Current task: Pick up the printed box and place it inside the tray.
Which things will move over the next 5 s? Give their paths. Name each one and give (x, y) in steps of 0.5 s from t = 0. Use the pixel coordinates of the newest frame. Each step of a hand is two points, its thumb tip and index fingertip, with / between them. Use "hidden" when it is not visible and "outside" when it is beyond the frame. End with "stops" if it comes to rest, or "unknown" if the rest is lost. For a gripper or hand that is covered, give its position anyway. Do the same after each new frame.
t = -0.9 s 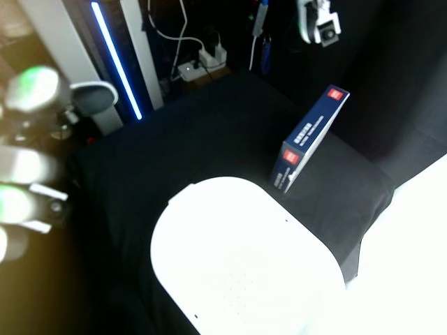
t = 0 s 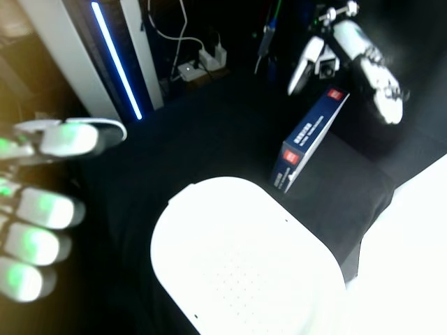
blue and white printed box: (309, 138) (303, 141) (302, 139) (322, 121) (316, 103) (282, 109) (268, 114) (264, 114) (260, 113) (253, 113) (245, 113)
left robot hand: (119, 133)/(95, 138) (125, 134)/(111, 136) (129, 135)/(124, 135) (130, 134)/(128, 138) (143, 129)/(156, 139) (190, 120)/(252, 135) (212, 102)/(278, 120) (223, 104)/(284, 120) (234, 105)/(289, 120) (236, 106)/(285, 117) (224, 105)/(265, 110)
right robot hand: (292, 91)/(388, 119) (294, 103)/(348, 135) (299, 108)/(320, 143) (317, 84)/(341, 117) (314, 57)/(338, 93) (288, 62)/(305, 98) (276, 72)/(291, 109) (274, 74)/(288, 111) (272, 76)/(285, 113) (270, 66)/(306, 108) (269, 37)/(363, 93)

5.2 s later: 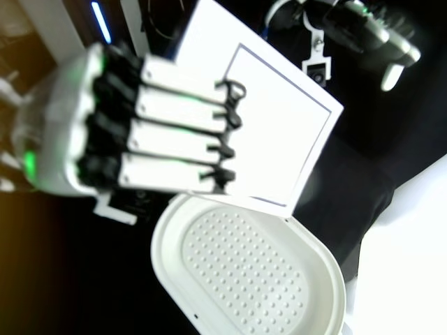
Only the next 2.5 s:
blue and white printed box: (241, 114) (226, 142) (221, 167) (215, 216) (220, 245) (227, 252)
left robot hand: (219, 105)/(257, 107) (201, 128)/(237, 135) (196, 144)/(236, 152) (207, 180)/(248, 204) (221, 196)/(287, 203) (231, 175)/(306, 162)
right robot hand: (268, 25)/(386, 87) (268, 26)/(402, 56) (261, 16)/(381, 40) (266, 14)/(377, 35) (271, 16)/(379, 36) (273, 19)/(379, 40)

